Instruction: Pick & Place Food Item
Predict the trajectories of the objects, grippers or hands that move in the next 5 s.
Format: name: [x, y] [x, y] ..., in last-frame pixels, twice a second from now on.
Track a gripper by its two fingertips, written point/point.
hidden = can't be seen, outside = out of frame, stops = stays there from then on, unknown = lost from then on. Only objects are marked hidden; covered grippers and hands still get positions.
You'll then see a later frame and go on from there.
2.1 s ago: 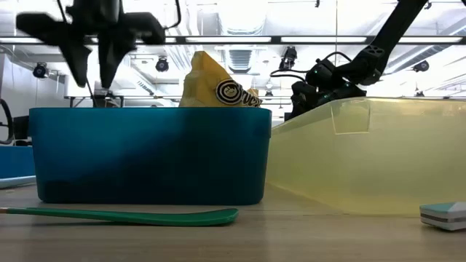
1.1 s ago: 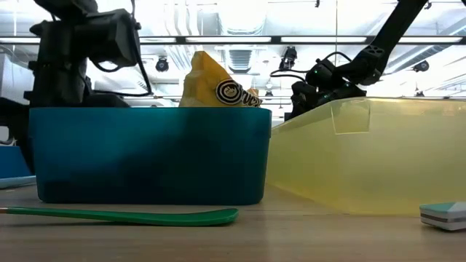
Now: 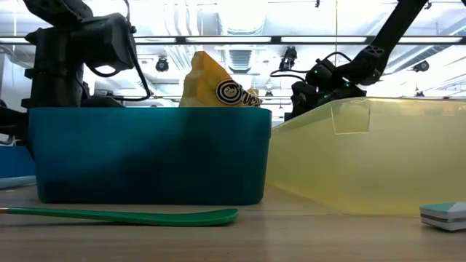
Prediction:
pale blue-white utensil: [22, 181] [80, 132] [137, 82] [199, 55] [267, 63] hidden hidden hidden hidden hidden hidden
robot's left gripper: [51, 185]/[52, 184] [59, 158]/[60, 158] [131, 88]/[131, 88] [201, 30]/[201, 29] [260, 52]/[260, 51] [301, 78]/[301, 77] [295, 131]/[296, 131] [288, 139]/[291, 138] [286, 141]/[304, 128] [280, 87]/[296, 71] [248, 26]/[263, 8]

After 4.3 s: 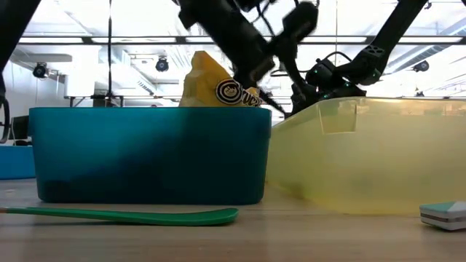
robot's left gripper: [288, 117]/[307, 101] [265, 46]/[280, 29] [217, 22]/[231, 3] [154, 1]/outside [110, 0]/outside [29, 31]/outside outside [0, 200]/outside [10, 206]/outside [24, 181]/outside [23, 207]/outside

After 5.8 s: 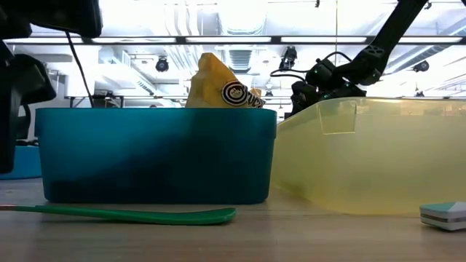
green spatula with wooden handle: [116, 215] [116, 215] [112, 215] [109, 216] [106, 216] [106, 216] [102, 209] [93, 201] [102, 117] [126, 7] [162, 1]
robot's left gripper: outside outside outside outside outside outside outside outside outside outside [158, 4]/[158, 3]

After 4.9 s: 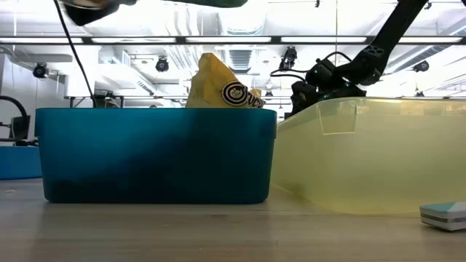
green spatula with wooden handle: [149, 1] [211, 1] [263, 19] [302, 45] [311, 74] [302, 89] hidden hidden hidden hidden hidden
yellow snack bag: [223, 110] [223, 110] [223, 110] [222, 110] [218, 109] [213, 108] [217, 109] stops
robot's left gripper: [135, 3]/[135, 2] outside [270, 36]/[271, 36] [323, 62]/[324, 61] [323, 122]/[324, 121] [314, 130]/[321, 124] [313, 131]/[332, 113] [308, 46]/[322, 26] outside outside [230, 4]/[231, 1]

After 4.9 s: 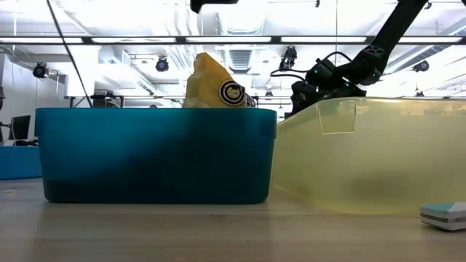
robot's left gripper: [239, 3]/[241, 0] [192, 13]/[193, 10] [151, 55]/[152, 52] [131, 56]/[131, 52] [125, 55]/[125, 52] [127, 79]/[128, 76] stops
robot's right gripper: [278, 130]/[280, 136] [278, 130]/[280, 136] [278, 130]/[280, 136] [278, 130]/[280, 136] [278, 130]/[280, 136] [278, 130]/[280, 136] [278, 130]/[280, 136] [276, 128]/[278, 133] [266, 100]/[267, 108] [289, 51]/[289, 58] [372, 17]/[365, 29]

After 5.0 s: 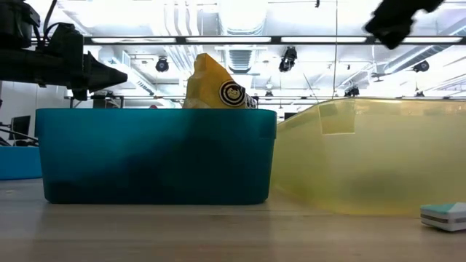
white and teal utensil: [446, 216] [446, 216] [446, 216] [446, 216] [446, 216] [446, 216] [446, 216] [440, 212] [433, 206] [442, 156] hidden
robot's right gripper: [372, 17]/[365, 29] outside outside outside outside outside outside outside outside outside outside

